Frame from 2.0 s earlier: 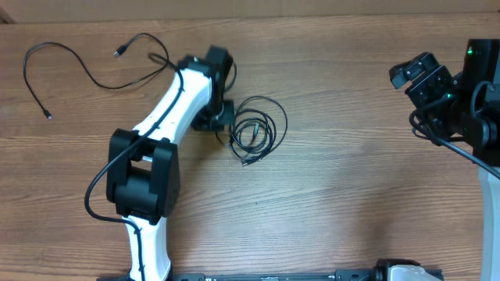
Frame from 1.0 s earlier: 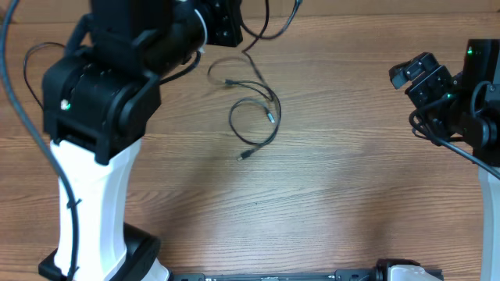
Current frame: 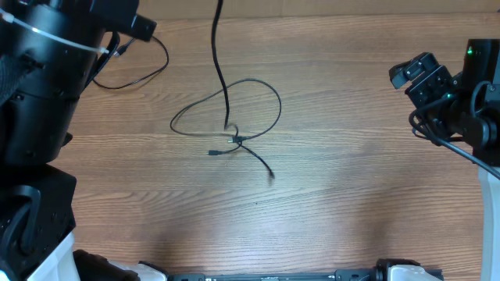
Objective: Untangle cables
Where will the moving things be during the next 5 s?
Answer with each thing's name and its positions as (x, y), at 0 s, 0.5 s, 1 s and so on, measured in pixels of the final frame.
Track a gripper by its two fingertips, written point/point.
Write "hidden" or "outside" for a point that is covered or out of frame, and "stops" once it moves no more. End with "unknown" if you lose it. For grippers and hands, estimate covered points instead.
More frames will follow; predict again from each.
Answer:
black cable with silver plug: (223, 86) (168, 101) (137, 137) (130, 149) (123, 160) (121, 165) (121, 165) (121, 165) (115, 169) stops
robot's left gripper: outside outside outside outside outside (29, 138)/(41, 118) (21, 121)/(42, 94) (33, 122)/(36, 118) (17, 155)/(18, 153) (39, 130)/(21, 98) (106, 123)/(115, 95)

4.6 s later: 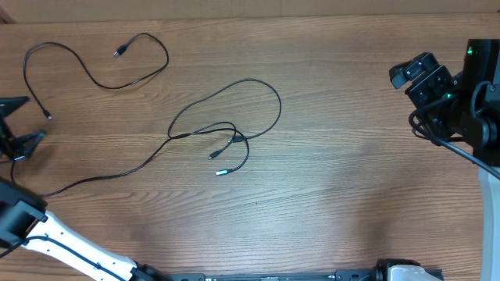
robot's left gripper: (47, 129)/(32, 97) (124, 122)/(139, 96) (152, 98)/(189, 87) (175, 128)/(213, 135) (173, 124)/(203, 144) (185, 132)/(201, 145) (179, 130)/(197, 143) (178, 133)/(190, 141) (172, 133)/(185, 140) (177, 130)/(189, 136) (178, 129)/(193, 137)

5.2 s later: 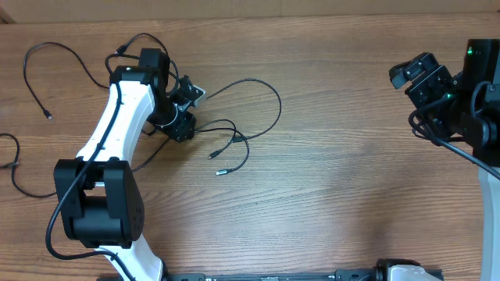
black cable with silver plug: (113, 170) (116, 170) (116, 169) (115, 168) (115, 165) (115, 165) (115, 164) (116, 162) stops
thin black USB cable: (229, 118) (229, 117) (229, 119) (228, 116) (224, 110) (224, 110) (223, 109) (219, 107) (216, 104) stops
robot's left gripper: (181, 130)/(192, 136) (186, 133)/(186, 133) (198, 124)/(198, 124) (207, 129)/(207, 129) (193, 111)/(196, 111) (179, 119)/(204, 126) (179, 110)/(203, 122) (184, 115)/(195, 121) (191, 113)/(191, 113) (192, 105)/(193, 105) (192, 90)/(222, 88)

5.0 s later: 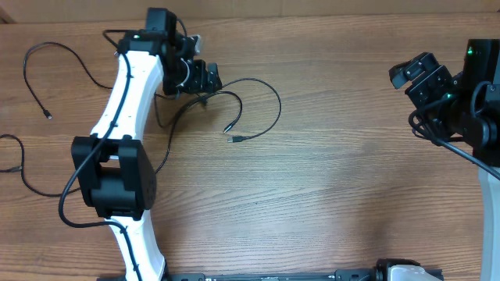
black cable with silver plug: (116, 159) (116, 159) (116, 159) (116, 159) (117, 159) (117, 154) (113, 144) (97, 147) (75, 158) (67, 168) (66, 172)
thin black USB cable: (216, 104) (216, 104) (216, 104) (216, 104) (216, 104) (213, 102) (208, 100) stops
robot's left gripper: (192, 90)/(222, 88) (165, 117)/(197, 123) (169, 112)/(192, 117) (174, 120)/(194, 124) (178, 122)/(189, 125) (179, 126)/(179, 126) (165, 99)/(165, 99) (120, 116)/(120, 116) (56, 135)/(56, 135) outside (30, 183)/(29, 175)

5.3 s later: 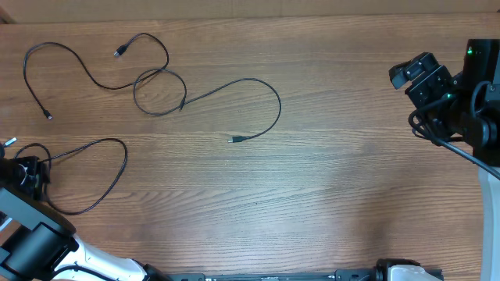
black cable with silver plug: (69, 170) (69, 170) (68, 168) (66, 161) stops
thin black USB cable: (206, 98) (206, 98) (206, 98) (206, 98) (206, 98) (206, 98) (206, 98) (206, 98) (207, 97) (215, 90) (221, 111)
robot's left gripper: (48, 201)/(50, 183) (52, 220)/(64, 183) (66, 215)/(72, 194) (73, 197)/(74, 181) (74, 202)/(78, 164) (135, 128)/(163, 106) (148, 103)/(184, 93) (126, 114)/(153, 95) (148, 107)/(148, 107) (161, 76)/(161, 76) (188, 101)/(188, 101)

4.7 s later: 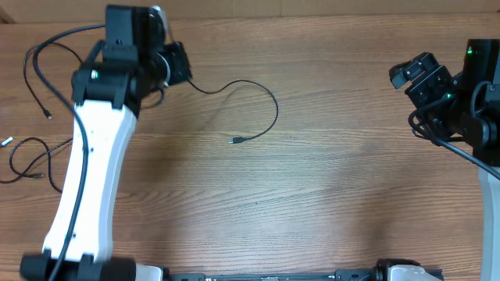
thin black USB cable: (219, 87) (223, 123) (223, 137) (237, 134) (232, 134) (212, 144) (207, 149) stops
robot's left gripper: (181, 64)/(181, 64) (185, 118)/(185, 118) (195, 147)/(195, 147) (228, 127)/(229, 127) (214, 135)/(214, 135) (164, 157)/(164, 157) (156, 181)/(161, 177) (207, 165)/(230, 159) (237, 133)/(274, 135) (244, 137)/(267, 140) (251, 143)/(271, 147)

